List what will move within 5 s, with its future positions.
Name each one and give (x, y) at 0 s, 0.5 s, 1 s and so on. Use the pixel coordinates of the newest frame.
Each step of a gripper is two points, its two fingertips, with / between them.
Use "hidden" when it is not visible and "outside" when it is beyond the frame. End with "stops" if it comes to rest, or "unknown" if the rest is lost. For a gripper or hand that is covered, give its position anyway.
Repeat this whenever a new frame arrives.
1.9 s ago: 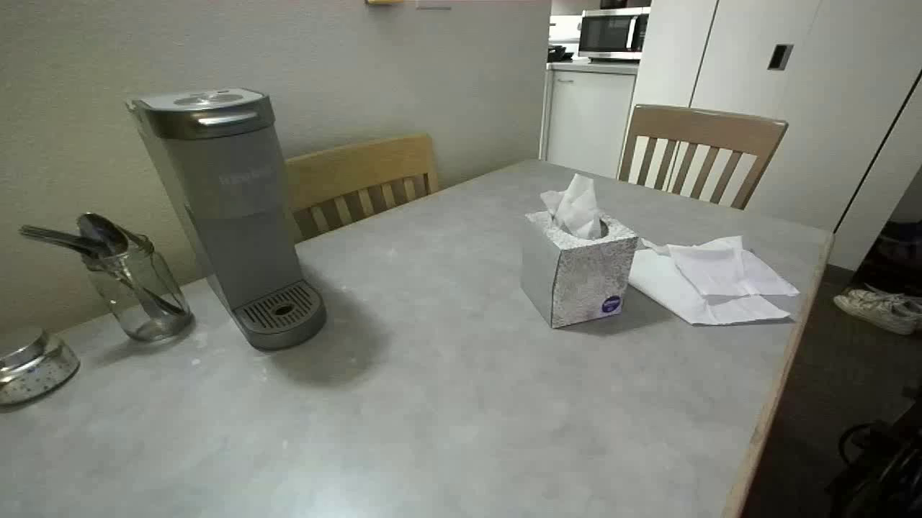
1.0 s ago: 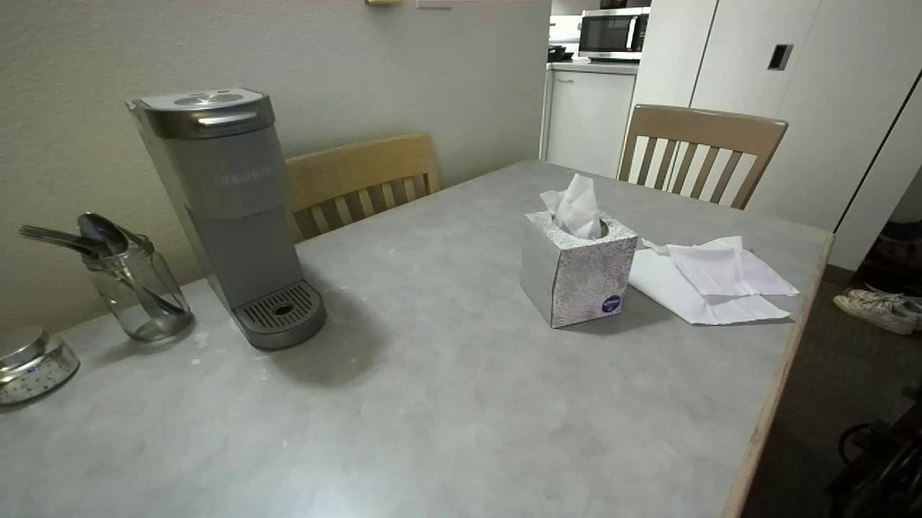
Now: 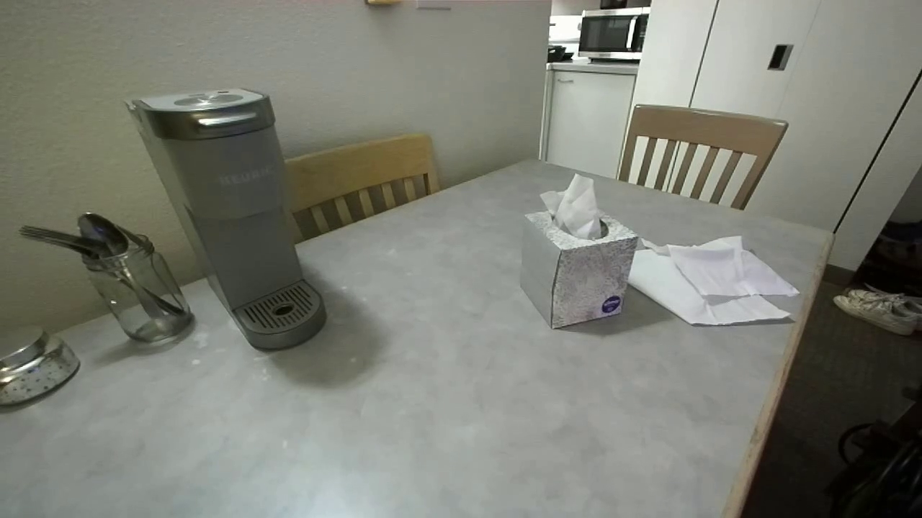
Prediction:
gripper: outside outside outside (737, 45)/(682, 19) (675, 66)/(623, 49) (634, 99)/(582, 93) (631, 108)/(579, 103) (639, 163)/(589, 165) (620, 190)/(580, 190) (617, 198)/(585, 207) (610, 203)/(586, 211)

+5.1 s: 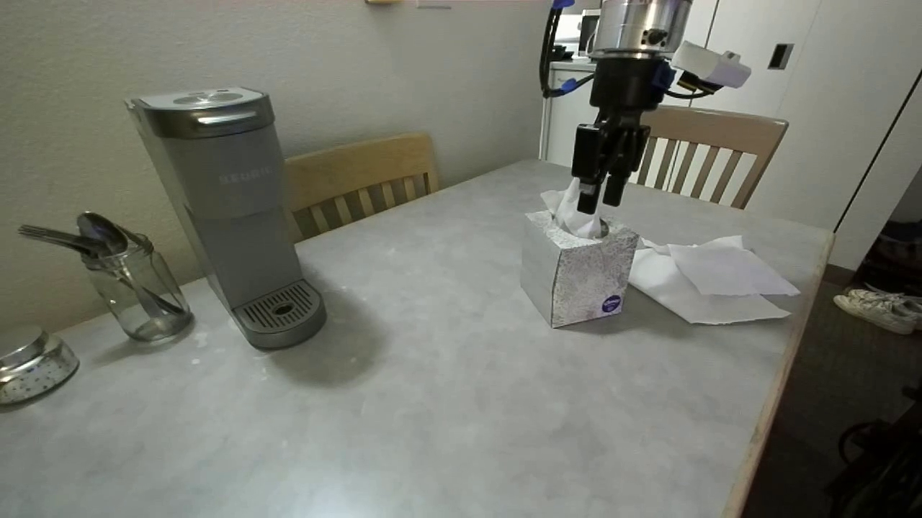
white tissue: (575, 210) (576, 201) (577, 191) (578, 179) (584, 122) (592, 84) (636, 90) (686, 140) (697, 208) (688, 244) (683, 251)
gripper: (609, 204)/(587, 212) (601, 211)/(595, 213) (603, 201)/(603, 201) (589, 144)/(589, 144) (575, 65)/(575, 65) (597, 23)/(597, 23) (649, 33)/(649, 33) (698, 96)/(697, 96) (706, 168)/(705, 168) (708, 239)/(707, 239) (705, 264)/(704, 264)

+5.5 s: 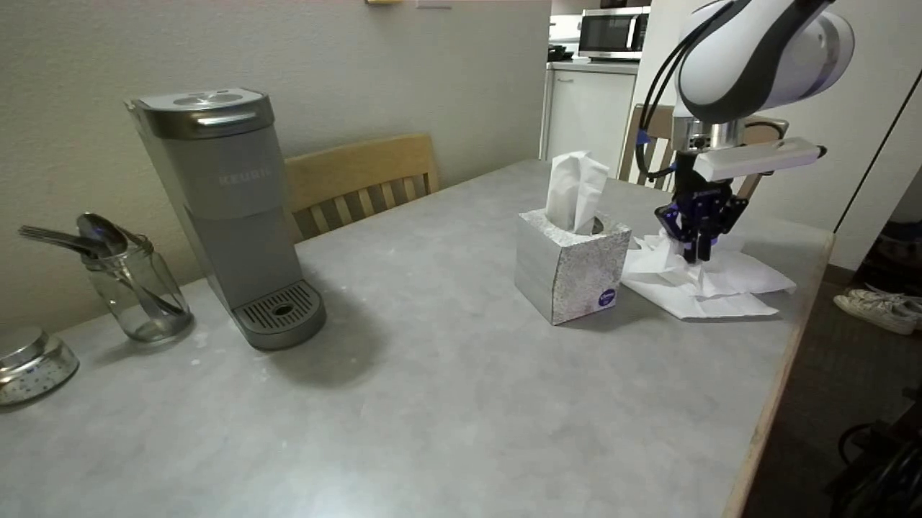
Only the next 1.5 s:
gripper: (701, 258)/(690, 260) (697, 217)/(658, 223) (709, 145)/(654, 151) (725, 104)/(666, 109)

